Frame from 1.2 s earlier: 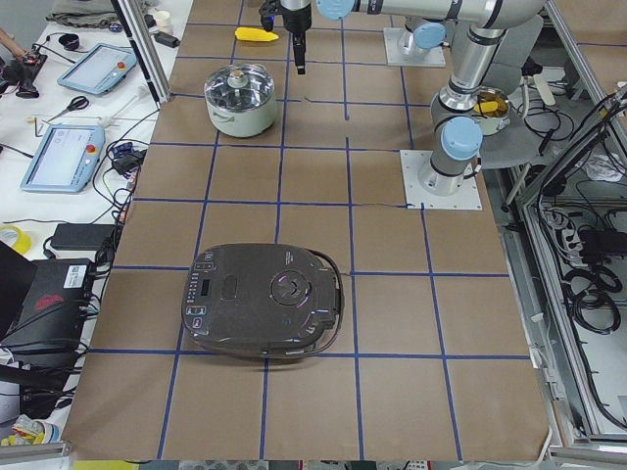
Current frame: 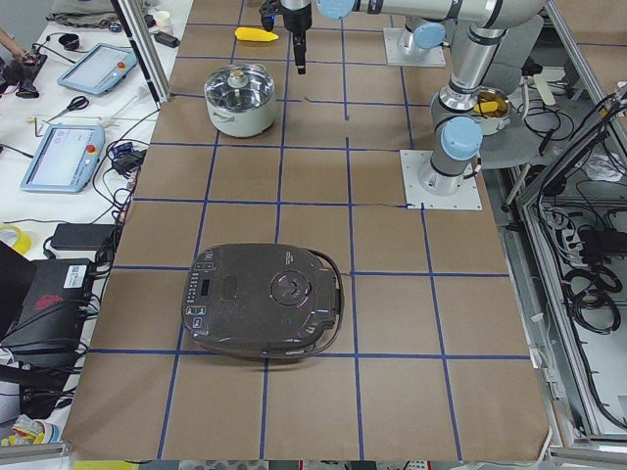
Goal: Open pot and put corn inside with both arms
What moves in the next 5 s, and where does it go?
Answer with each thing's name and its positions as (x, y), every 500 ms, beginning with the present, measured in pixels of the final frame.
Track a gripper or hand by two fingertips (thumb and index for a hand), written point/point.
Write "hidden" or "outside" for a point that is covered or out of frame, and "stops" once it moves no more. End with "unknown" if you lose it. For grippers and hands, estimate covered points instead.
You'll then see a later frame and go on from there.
glass pot lid: (239, 86) (239, 86) (239, 86) (239, 86) (239, 86) (239, 86) (239, 86) (239, 86) (237, 85) (234, 84) (238, 104)
right gripper: (301, 74)/(301, 70) (294, 76)/(294, 72) (286, 77)/(286, 73) (267, 77)/(267, 73) (248, 77)/(248, 73) (234, 79)/(234, 73) (234, 81)/(234, 75) (236, 83)/(236, 76) (234, 81)/(234, 75) (232, 78)/(232, 73) (236, 99)/(236, 94)
human hand: (29, 57)/(24, 64) (29, 56)/(24, 63) (30, 54)/(25, 61) (33, 49)/(31, 55) (36, 44)/(37, 48) (38, 41)/(41, 44) (36, 44)/(36, 49) (34, 48)/(30, 55) stops

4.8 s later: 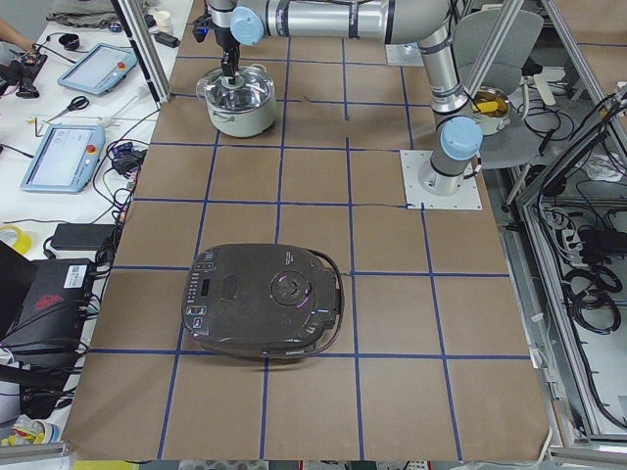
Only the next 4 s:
glass pot lid: (232, 89) (247, 125) (262, 161) (272, 183) (276, 191) (280, 200) stops
yellow corn cob: hidden hidden (228, 61) (231, 69) (235, 84) (240, 99) stops
right gripper: (230, 83)/(230, 78) (245, 121)/(245, 115) (260, 158)/(260, 152) (268, 179)/(268, 172) (270, 187)/(271, 178) (272, 195)/(275, 184) (272, 160)/(275, 149) (281, 115)/(282, 106) (289, 71)/(290, 62)
left gripper: outside outside (232, 69)/(235, 60) (236, 60)/(238, 52) (242, 44)/(243, 37) (248, 29)/(249, 22) outside outside outside

